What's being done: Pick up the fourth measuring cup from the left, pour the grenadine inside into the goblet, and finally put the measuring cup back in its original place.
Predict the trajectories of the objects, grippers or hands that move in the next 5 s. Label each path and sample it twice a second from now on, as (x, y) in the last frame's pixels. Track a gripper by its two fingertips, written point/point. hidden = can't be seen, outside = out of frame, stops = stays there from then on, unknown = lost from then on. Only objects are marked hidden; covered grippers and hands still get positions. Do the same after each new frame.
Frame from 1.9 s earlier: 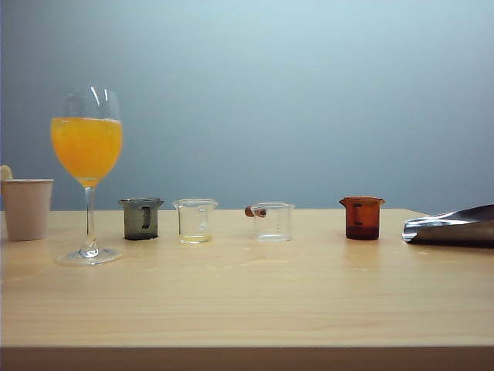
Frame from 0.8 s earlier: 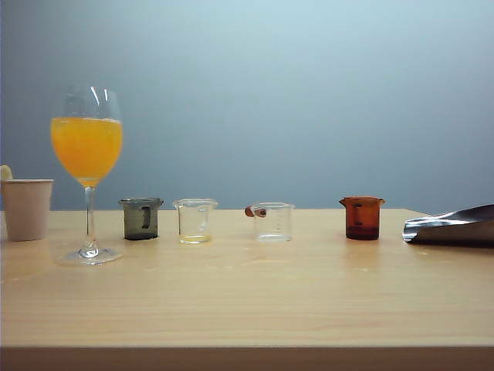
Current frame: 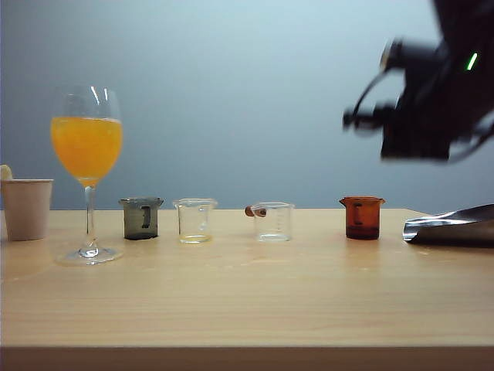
amber glass measuring cup: (363, 218) (363, 218) (363, 218) (362, 217) (348, 173) (301, 98) (216, 70) (153, 63) (144, 65) (123, 57) (121, 53)
robot's left gripper: outside (94, 21)/(94, 21) (92, 26)/(92, 26) (92, 29)/(92, 29) (71, 22)/(71, 22) outside outside (38, 39)/(38, 39) (27, 42)/(27, 42) (29, 45)/(29, 45) (16, 52)/(16, 52)
robot's right gripper: (384, 163)/(387, 163) (340, 218)/(394, 220) (336, 215)/(387, 216) (341, 228)/(370, 228) (326, 201)/(352, 202) (282, 105)/(307, 111) (177, 56)/(204, 65) (127, 82)/(155, 82) (124, 81)/(150, 76) (108, 81)/(131, 69) (111, 83)/(130, 65)

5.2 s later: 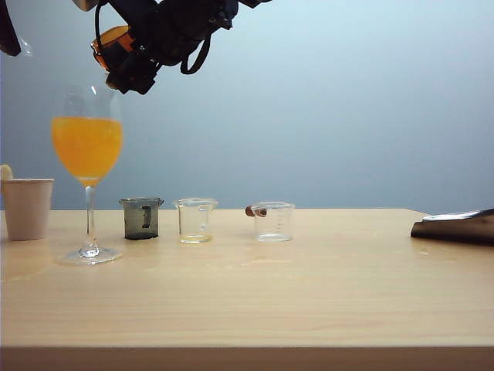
amber glass measuring cup: (120, 52) (117, 46) (114, 42) (113, 42) (112, 42) (109, 41) (107, 40) (107, 40) (107, 37) (97, 24) (90, 18)
robot's left gripper: (16, 52)/(16, 52) (16, 52)/(16, 52) (16, 52)/(16, 52) (16, 52)/(16, 52) (16, 52)/(16, 52) (20, 51)/(20, 51) (20, 43)/(20, 43) (22, 39)/(22, 39) (10, 36)/(10, 36) (8, 38)/(8, 38) (8, 40)/(8, 40)
robot's right gripper: (111, 80)/(129, 62) (112, 74)/(126, 51) (109, 74)/(120, 49) (111, 75)/(118, 47) (112, 76)/(117, 47) (108, 75)/(111, 45) (108, 75)/(111, 45) (108, 75)/(111, 45) (108, 70)/(110, 39) (98, 54)/(100, 21) (91, 45)/(93, 11)

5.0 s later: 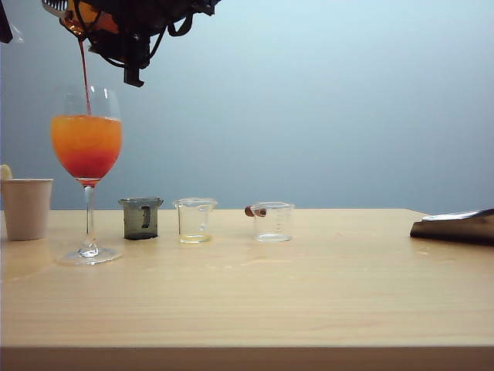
amber glass measuring cup: (90, 18) (90, 18) (91, 21) (91, 22) (94, 24) (90, 22) (90, 22) (86, 22) (80, 17) (83, 14) (101, 18)
robot's right gripper: (92, 45)/(93, 11) (89, 44)/(89, 9) (89, 46)/(85, 10) (87, 45)/(75, 7) (85, 43)/(70, 6) (80, 41)/(64, 3) (80, 41)/(64, 3) (77, 41)/(66, 3) (77, 42)/(73, 5) (69, 37)/(87, 14) (79, 34)/(107, 30)

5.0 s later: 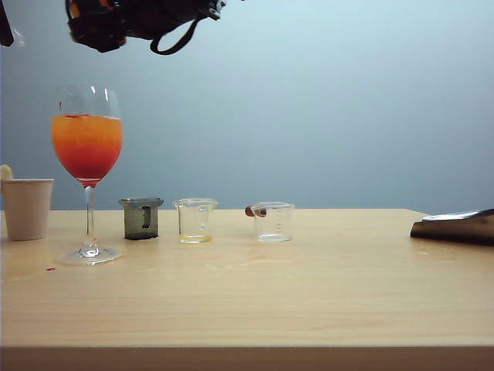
amber glass measuring cup: (94, 16) (168, 31) (266, 73) (348, 133) (346, 186) (348, 206) (348, 217) (343, 214) (344, 218) stops
robot's right gripper: (76, 33)/(104, 27) (124, 43)/(152, 46) (249, 74)/(276, 75) (332, 156)/(363, 154) (327, 196)/(355, 195) (332, 219)/(359, 220) (331, 226)/(359, 227) (318, 223)/(368, 224) (320, 231)/(372, 234) (328, 165)/(386, 171) (402, 72)/(410, 75)

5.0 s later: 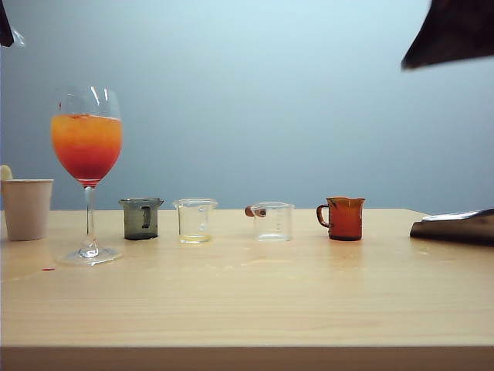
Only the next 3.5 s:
robot's left gripper: (9, 42)/(9, 42) outside outside outside outside outside outside outside
robot's right gripper: (409, 65)/(411, 66) outside outside outside outside outside outside outside

